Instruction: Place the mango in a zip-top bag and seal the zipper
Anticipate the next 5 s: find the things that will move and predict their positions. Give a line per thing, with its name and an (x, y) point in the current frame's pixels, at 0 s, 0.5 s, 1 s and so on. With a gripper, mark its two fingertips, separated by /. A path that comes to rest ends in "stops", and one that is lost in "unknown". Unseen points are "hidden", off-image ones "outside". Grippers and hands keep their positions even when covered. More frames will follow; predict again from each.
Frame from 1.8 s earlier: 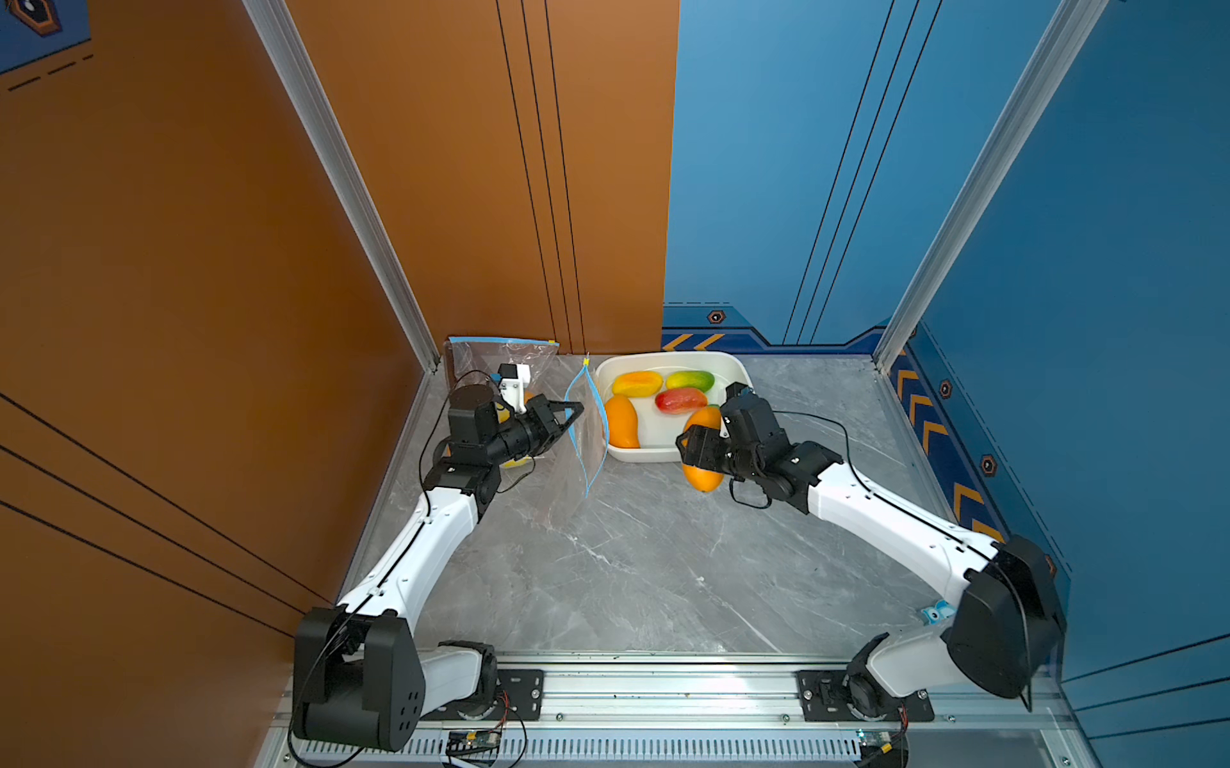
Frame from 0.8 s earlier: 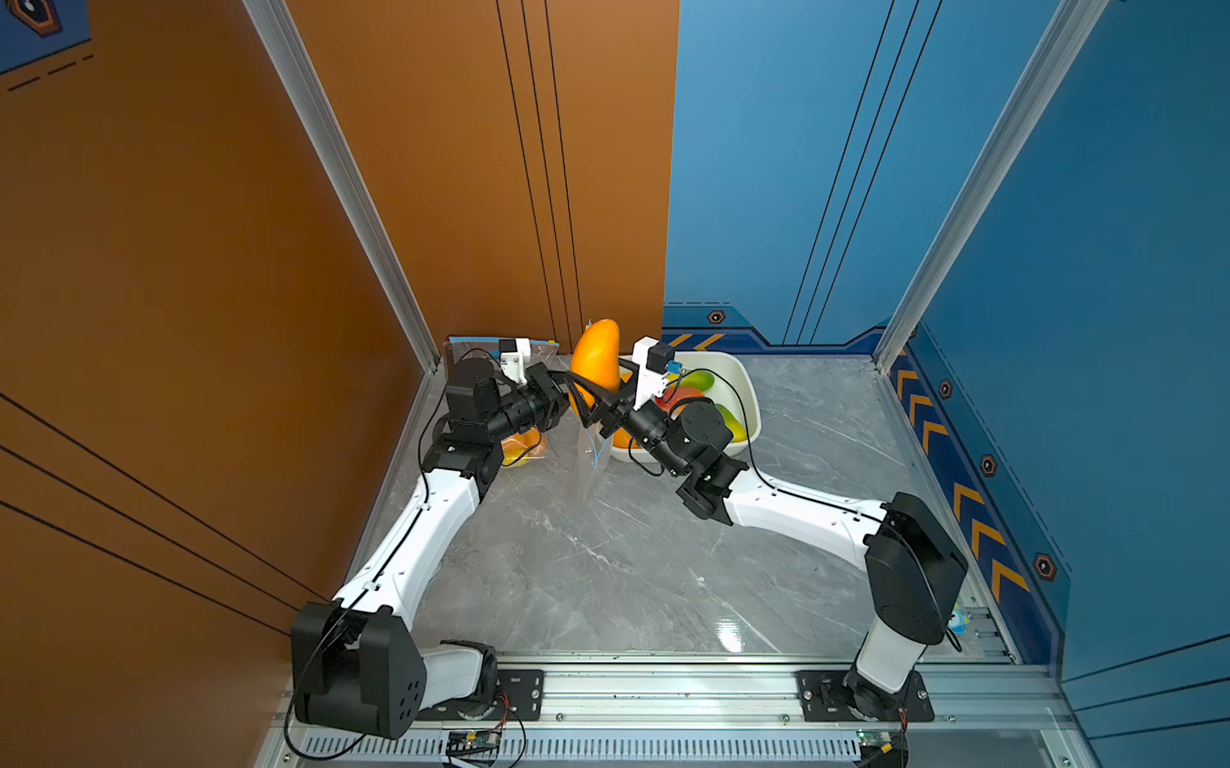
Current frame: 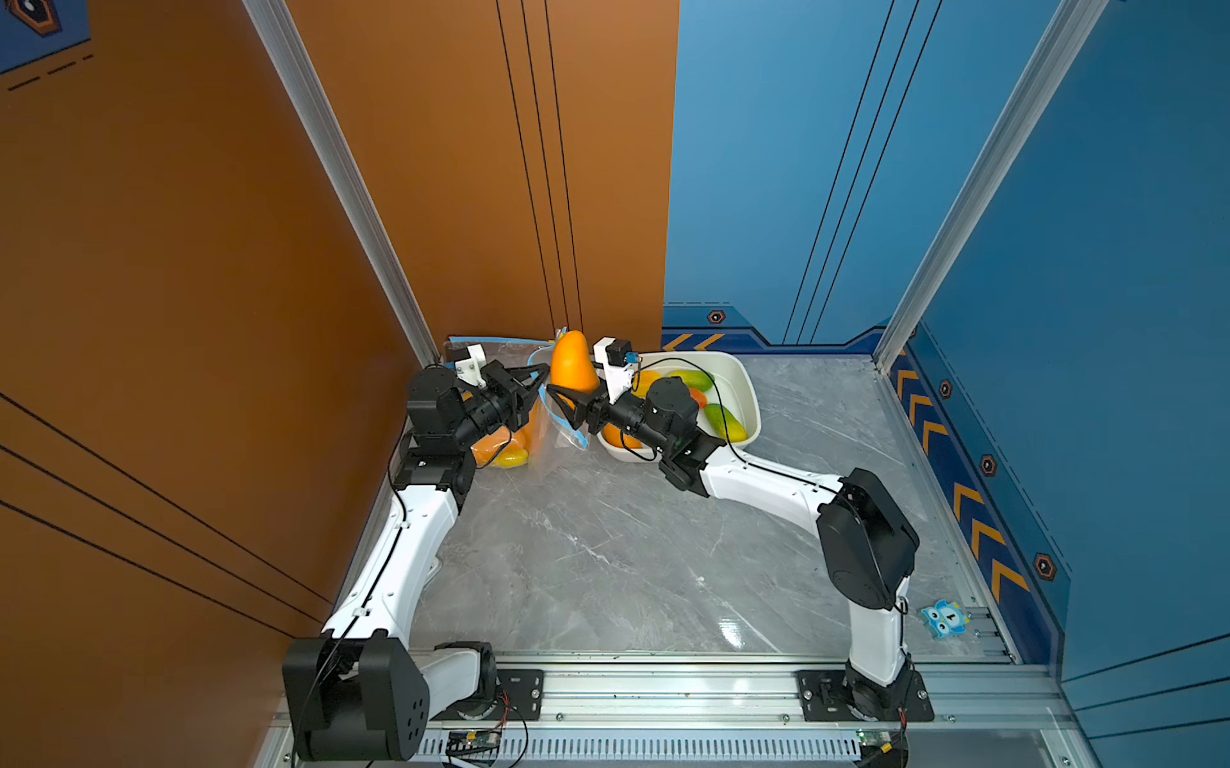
robot's right gripper: (549, 388)/(577, 365) (543, 399)/(567, 374) (557, 423)/(573, 391) (565, 425)/(577, 403) (554, 401)/(575, 388) (552, 390)/(575, 377) (538, 403)/(561, 381) (544, 419)/(571, 390) (566, 402)/(584, 387) (577, 370)/(598, 355) (549, 387)/(568, 366)

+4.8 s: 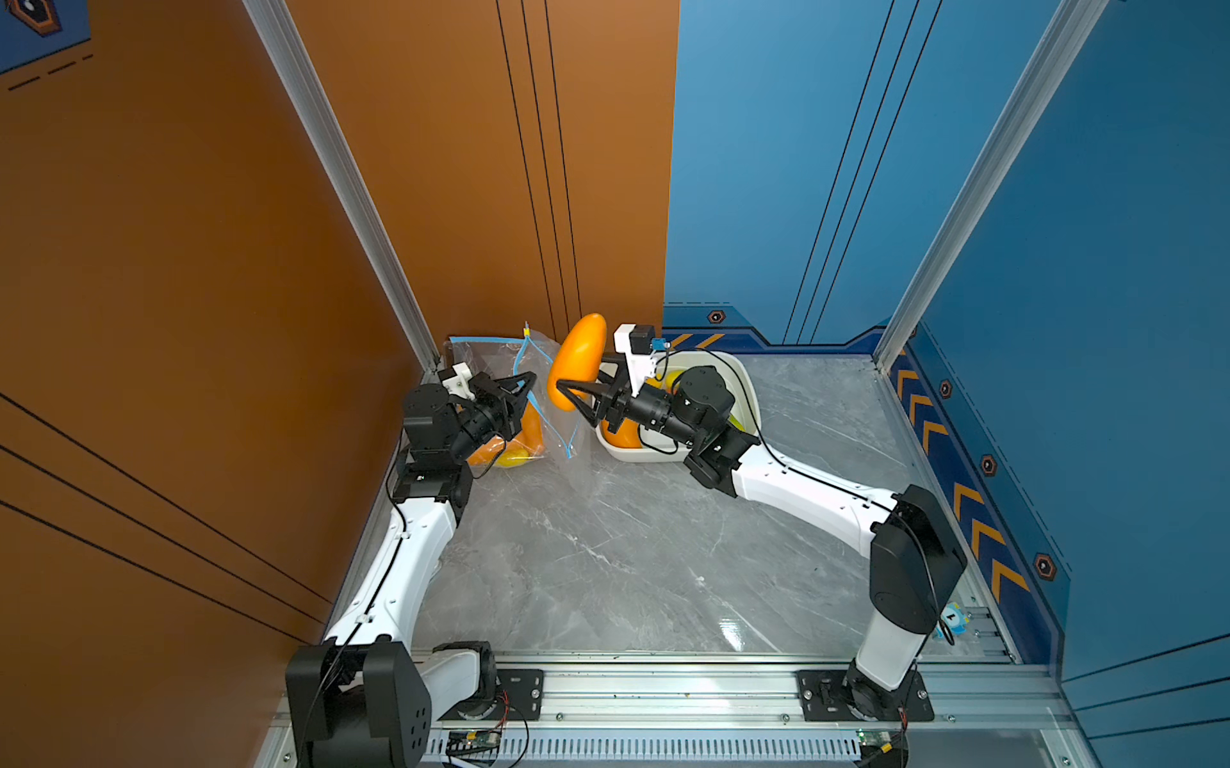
slender orange mango: (577, 361) (557, 381) (549, 394) (548, 398) (534, 409) (535, 397) (534, 404) (529, 429) (527, 445) (526, 452) (522, 458)
clear zip-top bag with blue zipper: (546, 399) (539, 407) (529, 419) (529, 420) (529, 413) (528, 411) (528, 411) (529, 413) (530, 418) (525, 420) (515, 419)
robot's left gripper: (533, 375)/(533, 374) (532, 375)/(532, 374) (518, 375)/(518, 374) (514, 375)/(514, 375) (512, 374)/(512, 373) (513, 377)/(513, 376) (510, 377)/(510, 376) (510, 379)/(510, 378) (509, 382)/(509, 382) (499, 394)/(498, 394) (484, 388)/(484, 387)
robot's right gripper: (561, 381)/(580, 359) (544, 405)/(562, 383) (530, 424)/(554, 392) (541, 402)/(563, 377) (522, 423)/(544, 393) (517, 410)/(542, 382) (511, 435)/(535, 403) (555, 384)/(593, 354) (547, 414)/(569, 405) (542, 398)/(542, 398) (573, 376)/(580, 374)

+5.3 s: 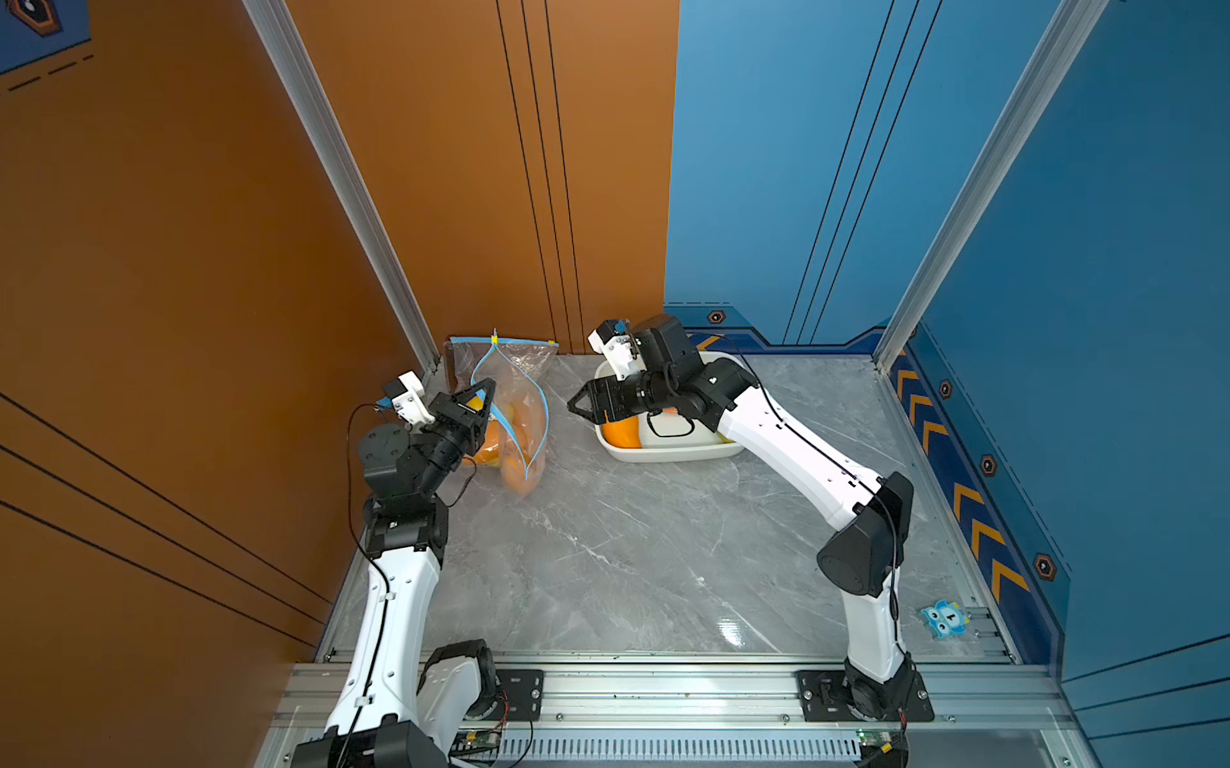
slender orange mango: (519, 461) (555, 472) (557, 472) (554, 472) (556, 472) (557, 472) (557, 474) (553, 474) (551, 468) (548, 462) (544, 461)
plump orange mango: (623, 424) (623, 424) (623, 424) (623, 424) (621, 410) (594, 347) (538, 373) (536, 382) (541, 406) (545, 431) (561, 447)
clear zip-top bag with blue zipper: (509, 419) (546, 426) (548, 428) (552, 425) (554, 426) (557, 426) (551, 430) (548, 428) stops
robot's left gripper: (492, 382)/(492, 382) (534, 396)/(534, 395) (539, 399)/(539, 398) (552, 395)/(552, 395) (555, 397)/(555, 396) (554, 397)/(554, 396) (547, 396)/(547, 395) (527, 387)/(527, 386) (507, 387)/(508, 386) (514, 381)/(514, 380) (531, 378)/(531, 378)
robot's right gripper: (571, 405)/(597, 398) (635, 366)/(669, 363) (602, 414)/(640, 405) (604, 427)/(639, 422) (610, 412)/(638, 409) (572, 355)/(603, 342) (518, 390)/(544, 367) (520, 398)/(546, 373) (514, 412)/(549, 377) (527, 394)/(567, 361) (571, 402)/(585, 397)

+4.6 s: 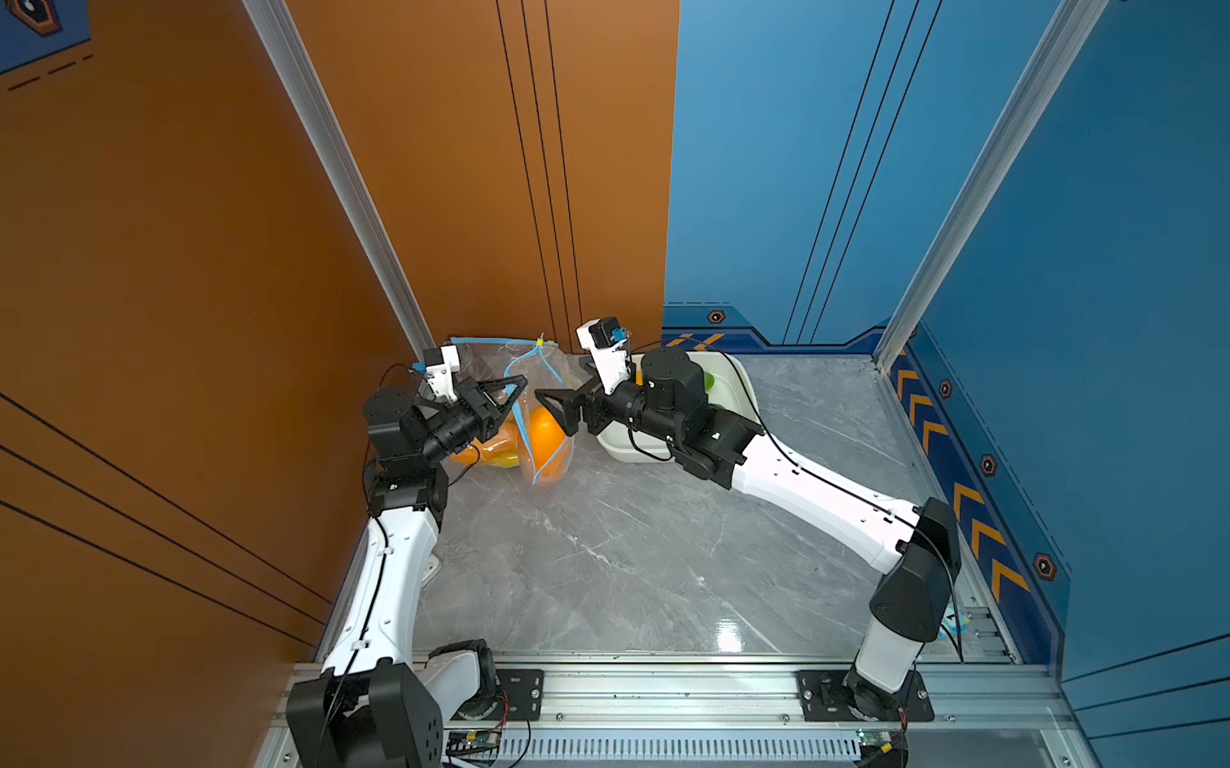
slender orange mango: (548, 461) (542, 461) (543, 471) (579, 505) (584, 503) (588, 502) (590, 501) (588, 501) stops
plump orange mango: (546, 436) (560, 446) (558, 445) (580, 466) (587, 465) (595, 463) (598, 463) (596, 461) (596, 461) (593, 459) (584, 459)
green mango: hidden hidden hidden hidden hidden (726, 422) (726, 424) (725, 422) (655, 346) (567, 378) (570, 412)
clear zip-top bag with blue zipper: (544, 415) (546, 419) (545, 424) (572, 443) (578, 443) (584, 442) (586, 442) (586, 442) (584, 442) stops
robot's left gripper: (523, 380)/(524, 379) (530, 378)/(531, 378) (516, 389)/(516, 389) (537, 411)/(537, 411) (551, 413)/(551, 413) (568, 411)/(569, 411) (570, 412)/(571, 411) (570, 408)/(570, 408) (569, 406)/(570, 406) stops
robot's right gripper: (538, 392)/(579, 363) (577, 406)/(584, 404) (589, 384)/(595, 382) (591, 376)/(602, 374) (649, 377)/(682, 373) (687, 397)/(724, 394) (704, 418)/(739, 409) (712, 422)/(731, 417) (640, 358)/(662, 351) (550, 395)/(568, 382) (547, 397)/(584, 368)

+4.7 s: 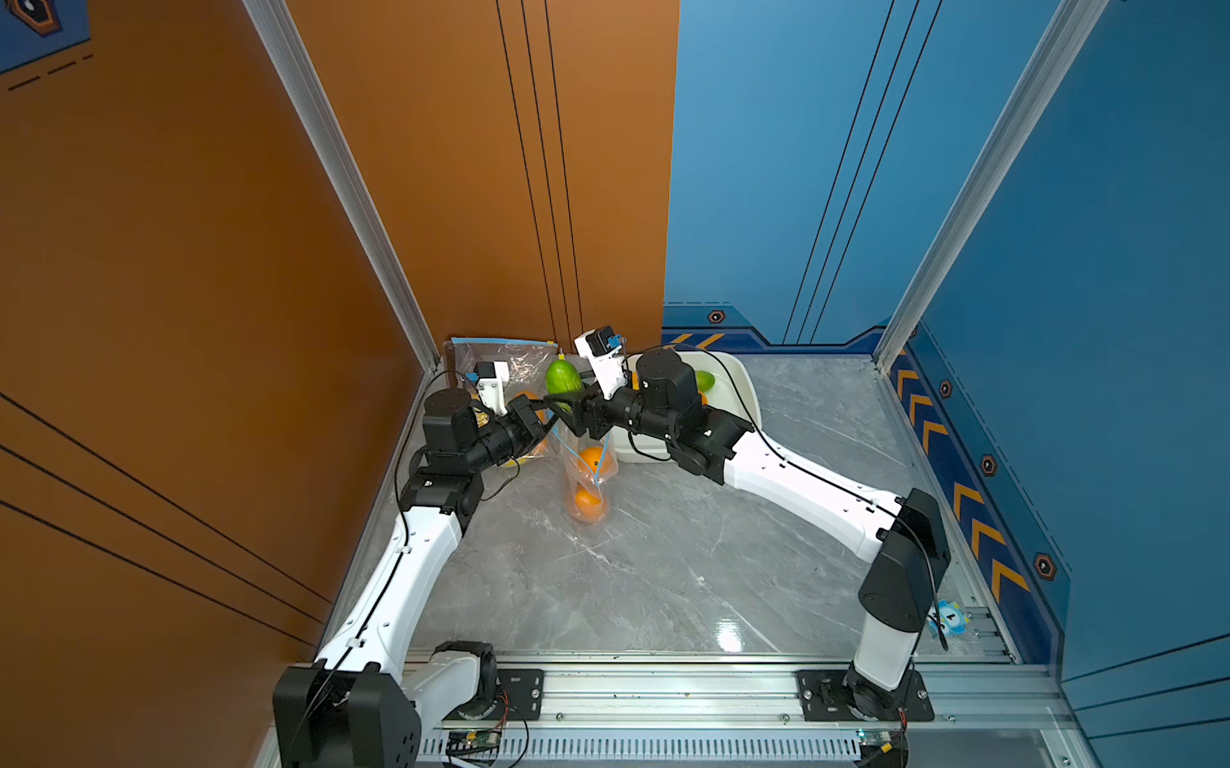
slender orange mango: (588, 501) (574, 496) (560, 490) stops
green mango: (563, 382) (575, 431) (584, 461) (586, 461) (587, 462) (589, 465) (585, 467) (581, 469) stops
red mango: (680, 399) (680, 399) (680, 399) hidden (673, 397) (655, 398) (654, 392) (641, 368) (594, 365) (560, 415) (563, 455)
robot's left gripper: (564, 404)/(565, 403) (552, 400)/(552, 400) (552, 389)/(552, 388) (552, 388)/(552, 388) (553, 391)/(553, 390) (553, 391)/(553, 391) (550, 390)/(550, 390) (550, 393)/(550, 393) (551, 392)/(551, 392) (549, 391)/(550, 390) (538, 388)/(538, 387)
robot's right gripper: (545, 400)/(572, 380) (593, 355)/(632, 335) (659, 382)/(700, 373) (670, 395)/(709, 384) (663, 410)/(696, 404) (642, 412)/(677, 401) (644, 411)/(665, 404) (645, 365)/(670, 356) (558, 405)/(581, 389) (537, 408)/(577, 386) (621, 343)/(666, 334)

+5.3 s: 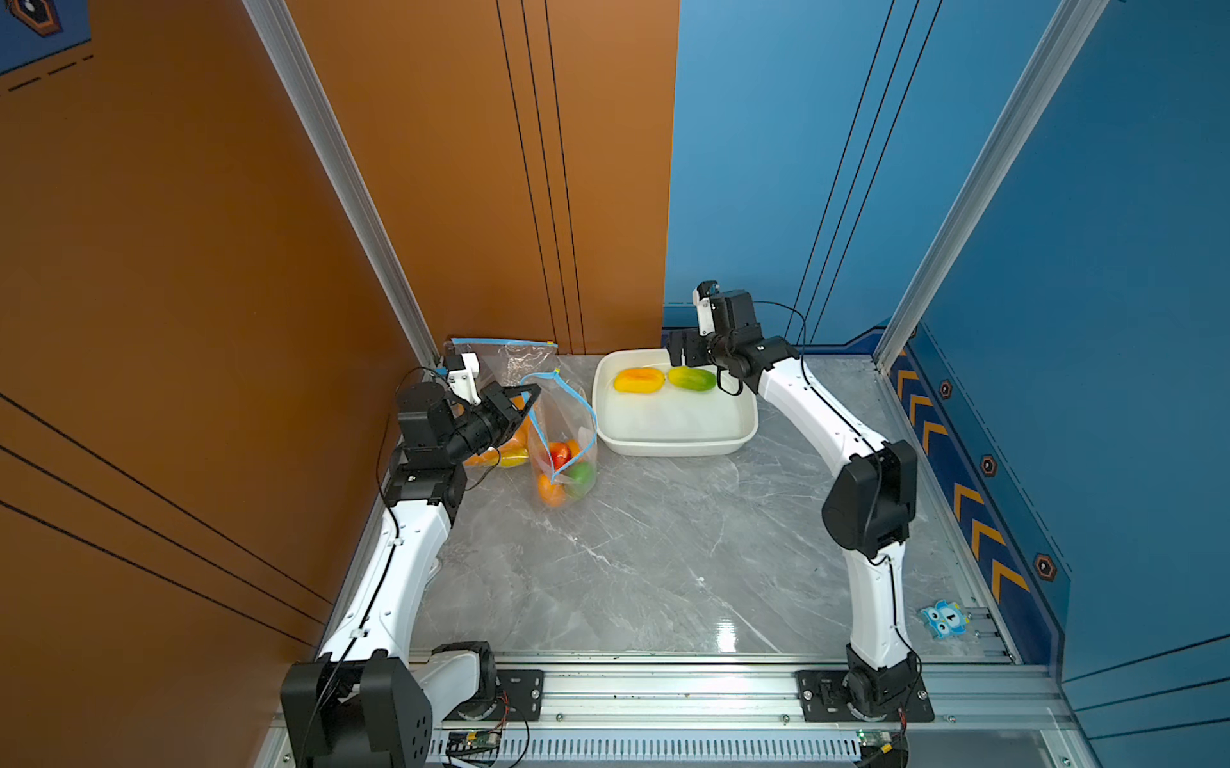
yellow mango: (638, 380) (638, 380) (638, 380) (638, 380) (659, 402) (680, 411) (681, 412) (682, 416) (682, 415) (625, 362) (567, 394)
yellow-green mango: (692, 378) (692, 378) (690, 378) (688, 378) (713, 400) (736, 411) (736, 411) (736, 411) (736, 411) hidden (736, 411)
white tray: (675, 403) (675, 403) (675, 403) (675, 403) (702, 427) (726, 438) stops
robot's right gripper: (668, 342)/(710, 337) (678, 377)/(715, 371) (679, 400)/(717, 398) (691, 433)/(733, 426) (734, 464)/(778, 459) (732, 441)/(778, 430) (667, 416)/(702, 401) (662, 419)/(693, 404) (668, 424)/(686, 416) (632, 348)/(654, 341) (529, 394)/(553, 384)

